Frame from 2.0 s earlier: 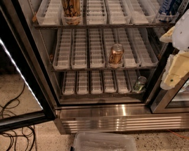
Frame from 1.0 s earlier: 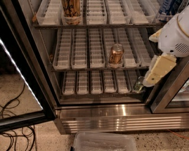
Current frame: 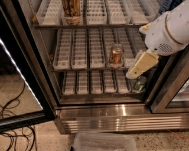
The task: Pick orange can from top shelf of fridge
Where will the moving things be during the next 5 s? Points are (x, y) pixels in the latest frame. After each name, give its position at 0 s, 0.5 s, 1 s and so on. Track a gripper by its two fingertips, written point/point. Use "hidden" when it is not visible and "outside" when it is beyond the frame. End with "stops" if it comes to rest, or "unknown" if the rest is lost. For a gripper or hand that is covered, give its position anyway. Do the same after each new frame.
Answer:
robot gripper: (128, 77)/(140, 30) (116, 69)/(130, 23) (102, 58)/(119, 13) (87, 47)/(108, 3) (82, 44)/(103, 0) (75, 38)/(99, 0) (63, 30)/(91, 0) (53, 21)/(88, 0) (49, 17)/(86, 0) (54, 16)/(104, 0) (55, 15)/(119, 0)

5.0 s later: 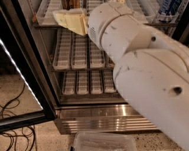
robot gripper: (55, 15)/(119, 0) (42, 9)/(107, 0) (37, 0)/(99, 0) (27, 3)/(90, 0) (32, 4)/(96, 1) (38, 9)/(97, 7) (45, 15)/(99, 13) (49, 14)/(97, 9) (53, 12)/(95, 6) (52, 9)/(95, 4) (51, 5)/(95, 2)

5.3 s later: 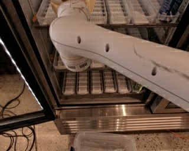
orange LaCroix can: (71, 8) (71, 8) (71, 8) (71, 7) (71, 7) (71, 7) hidden (89, 0) (94, 0) (95, 0) (98, 0)
robot gripper: (51, 2)/(94, 0) (54, 4)/(94, 0) (57, 3)/(91, 0) (59, 2)/(88, 0) (61, 1)/(84, 0) (62, 0)/(82, 0) (63, 0)/(84, 0) (75, 0)/(95, 0) (83, 0)/(100, 0) (85, 0)/(97, 0) (86, 0)/(97, 0)

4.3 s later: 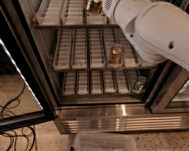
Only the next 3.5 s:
orange LaCroix can: (94, 0) (97, 0) (93, 8) (86, 20) (80, 31) (78, 44) (76, 57) (74, 66)
robot gripper: (84, 0)/(97, 0) (85, 0)/(97, 0) (80, 7)/(91, 7) (72, 18)/(81, 17) (63, 29)/(72, 27) (60, 42)/(69, 38) (58, 55)/(67, 50) (56, 64)/(65, 57)

